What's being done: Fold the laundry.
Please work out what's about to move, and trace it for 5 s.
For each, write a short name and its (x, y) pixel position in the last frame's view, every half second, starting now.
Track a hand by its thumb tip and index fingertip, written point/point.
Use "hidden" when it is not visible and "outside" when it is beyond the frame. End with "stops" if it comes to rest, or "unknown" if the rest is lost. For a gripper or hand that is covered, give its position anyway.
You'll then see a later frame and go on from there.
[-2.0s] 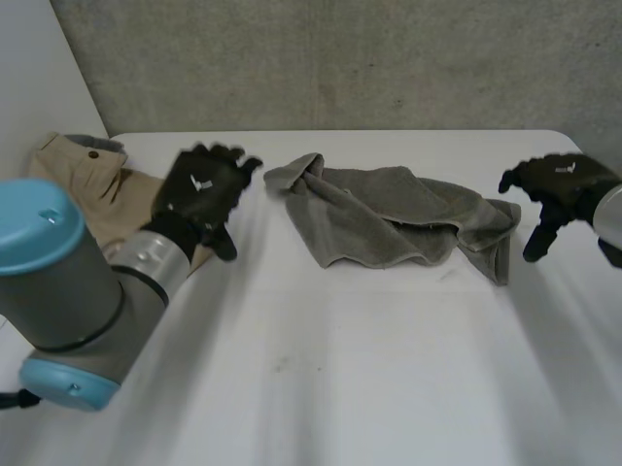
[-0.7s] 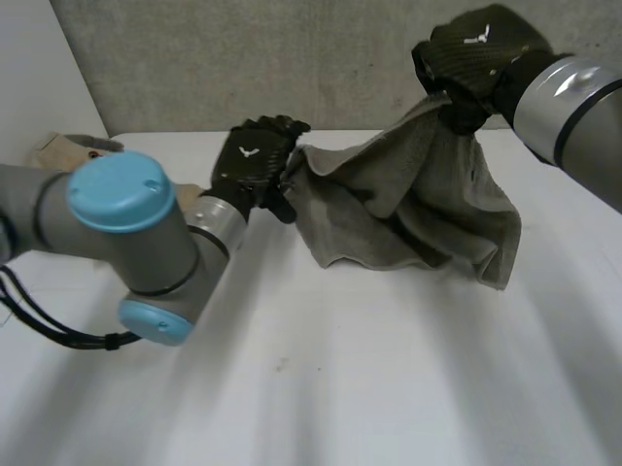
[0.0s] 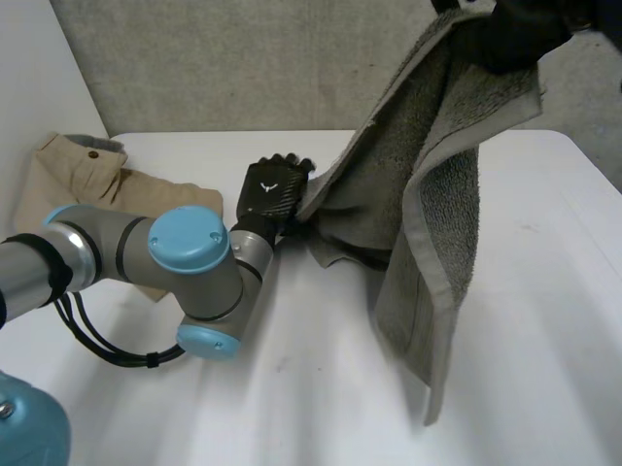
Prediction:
gray towel: (420, 189) (400, 204) (380, 147) (359, 89) (342, 199) (333, 261) (330, 263) (327, 266) (328, 265) (345, 262) (348, 260)
left robot hand: (303, 231)/(312, 168) (175, 160)/(184, 136) (182, 132)/(192, 103) (188, 103)/(200, 70) (208, 225)/(225, 182) (211, 303)/(228, 255) (199, 328)/(213, 278) (187, 353)/(198, 301) (213, 338)/(214, 286) (239, 289)/(247, 237) (244, 261)/(251, 240)
right robot hand: (462, 44)/(445, 12) (520, 73)/(513, 51) (522, 65)/(512, 44) (524, 58)/(511, 36) (498, 223)/(485, 202) (484, 308)/(471, 288) (483, 310)/(470, 290) (482, 312)/(470, 292) (480, 317)/(467, 296) (477, 324)/(465, 304) (476, 325)/(465, 305)

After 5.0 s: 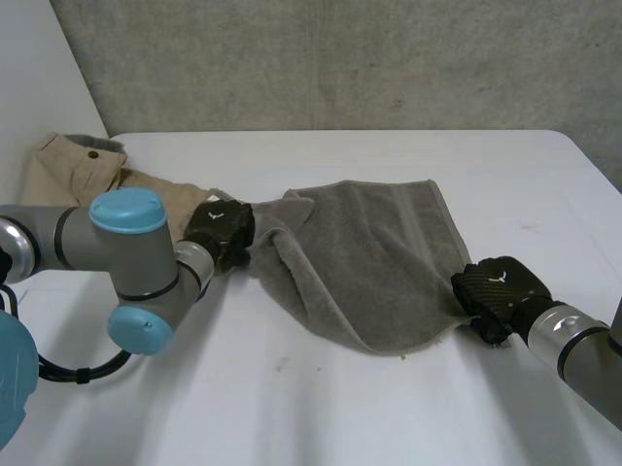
gray towel: (348, 260) (340, 262) (327, 266) (330, 261) (334, 266) (349, 284) (348, 256) (337, 197) (348, 288) (362, 291) (363, 265)
left robot hand: (244, 261)/(251, 240) (201, 258)/(213, 233) (148, 294)/(171, 257) (148, 266)/(165, 237) (146, 266)/(163, 236) (142, 270)/(163, 237) (146, 252)/(164, 218) (154, 220)/(165, 186) (130, 376)/(164, 332) (171, 308)/(196, 273) (201, 211)/(216, 168)
right robot hand: (476, 325)/(465, 305) (481, 321)/(467, 296) (487, 333)/(463, 282) (486, 340)/(471, 292) (501, 302)/(489, 279) (551, 272)/(532, 252) (555, 239)/(535, 217) (527, 203)/(513, 178) (600, 323)/(565, 292) (570, 285)/(543, 257) (529, 209)/(516, 168)

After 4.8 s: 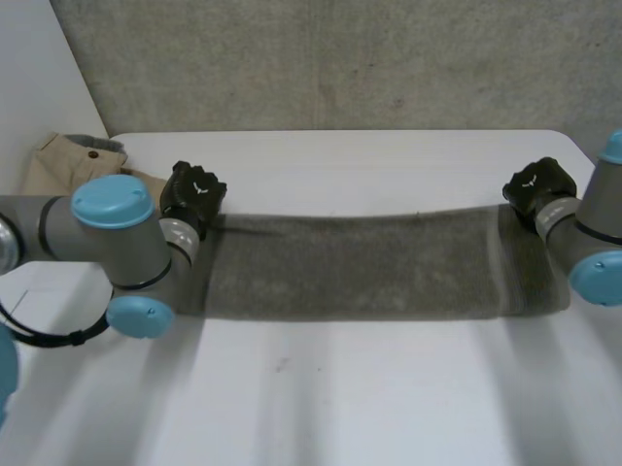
gray towel: (367, 265) (358, 264) (358, 264) (360, 270) (362, 276) (360, 279) (357, 280) (339, 283) (337, 285) (333, 285) (329, 284)
left robot hand: (209, 223)/(222, 199) (189, 192)/(207, 120) (196, 261)/(206, 171) (198, 262)/(209, 171) (200, 262)/(212, 172) (209, 253)/(221, 159) (220, 242)/(232, 144) (309, 278)/(328, 187) (298, 323)/(318, 239) (319, 285)/(354, 189) (339, 246)/(390, 139)
right robot hand: (520, 217)/(508, 195) (542, 197)/(528, 126) (537, 308)/(516, 258) (432, 298)/(410, 259) (327, 288)/(304, 260) (336, 273)/(312, 246) (374, 257)/(349, 229) (384, 285)/(355, 206) (380, 313)/(353, 240) (377, 327)/(359, 253) (373, 341)/(365, 266)

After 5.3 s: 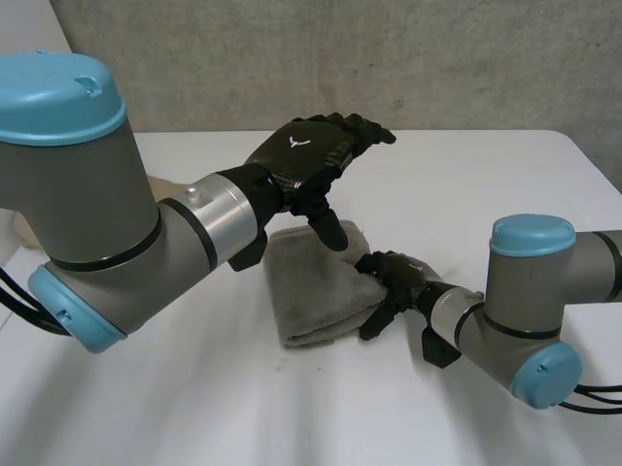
gray towel: (326, 283) (356, 254) (512, 210) (582, 203) (598, 206) (607, 210) stops
khaki shorts: (113, 211) (113, 211) (113, 211) (113, 211) (113, 211) (113, 211) (111, 210) (106, 209) (227, 267) (379, 340) (379, 340)
left robot hand: (341, 247)/(393, 139) (336, 252)/(386, 148) (321, 256)/(366, 155) (316, 259)/(359, 159) (301, 259)/(342, 160) (264, 246)/(299, 147) (202, 232)/(228, 149) (108, 238)/(124, 193) (162, 251)/(184, 189) (253, 266)/(286, 172) (259, 289)/(269, 256)
right robot hand: (365, 334)/(359, 266) (400, 245)/(392, 209) (553, 219)/(552, 181) outside outside outside outside (412, 320)/(369, 231) (441, 298)/(404, 206) (477, 269)/(447, 176) (428, 312)/(377, 228)

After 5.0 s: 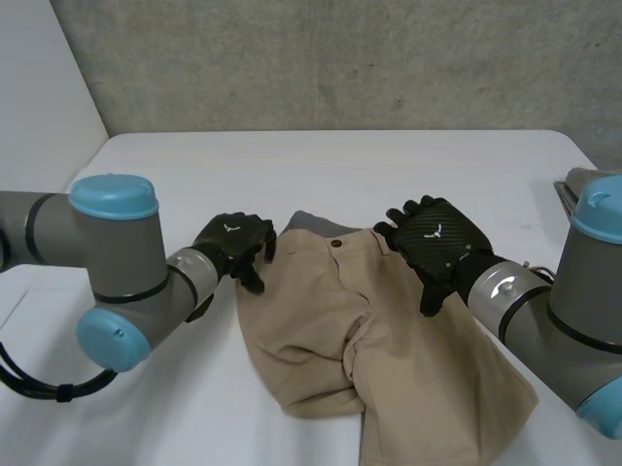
khaki shorts: (379, 340) (379, 340) (381, 336) (324, 254) (277, 205) (337, 311) (342, 321) (347, 328) (349, 285) (346, 177) (378, 236)
left robot hand: (259, 289)/(269, 256) (255, 215)/(271, 154) (258, 228)/(272, 170) (293, 208)/(309, 173) (346, 199)/(376, 128) (283, 263)/(316, 166) (217, 257)/(246, 169) (240, 267)/(265, 205) (227, 202)/(234, 171) (161, 73)/(156, 41) (191, 164)/(197, 101)
right robot hand: (428, 312)/(377, 228) (444, 305)/(399, 218) (453, 303)/(411, 216) (466, 298)/(429, 210) (499, 276)/(469, 186) (483, 276)/(447, 177) (410, 328)/(361, 225) (391, 367)/(347, 292) (431, 287)/(397, 244) (525, 119)/(495, 77) (514, 149)/(492, 87)

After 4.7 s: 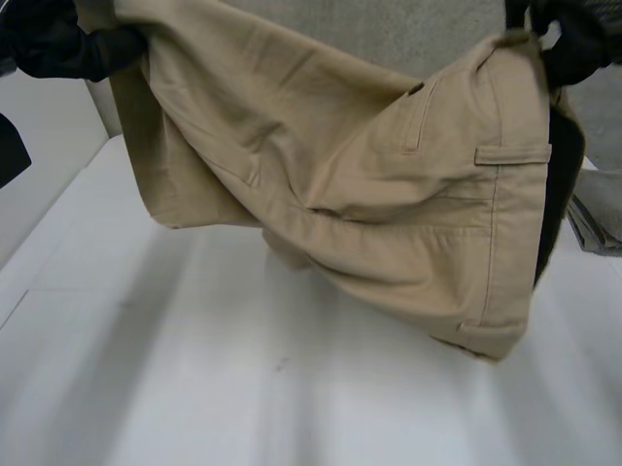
khaki shorts: (355, 160) (394, 286) (397, 286) (398, 279) (384, 238) (369, 163) (360, 135) (349, 195) (340, 243) stops
left robot hand: (141, 41)/(134, 10) (224, 246)/(239, 162) (243, 265)/(257, 222) (252, 224)/(264, 201) (228, 134)/(238, 113) (162, 48)/(173, 37) (132, 32)/(146, 15) (184, 112)/(200, 52) (226, 218)/(244, 133) (228, 334)/(245, 288) (228, 310)/(238, 286)
right robot hand: (546, 70)/(516, 29) (492, 201)/(475, 126) (456, 295)/(433, 216) (436, 336)/(417, 264) (469, 249)/(451, 204) outside outside outside (463, 215)/(438, 143) (476, 298)/(438, 248) (463, 285)/(438, 251)

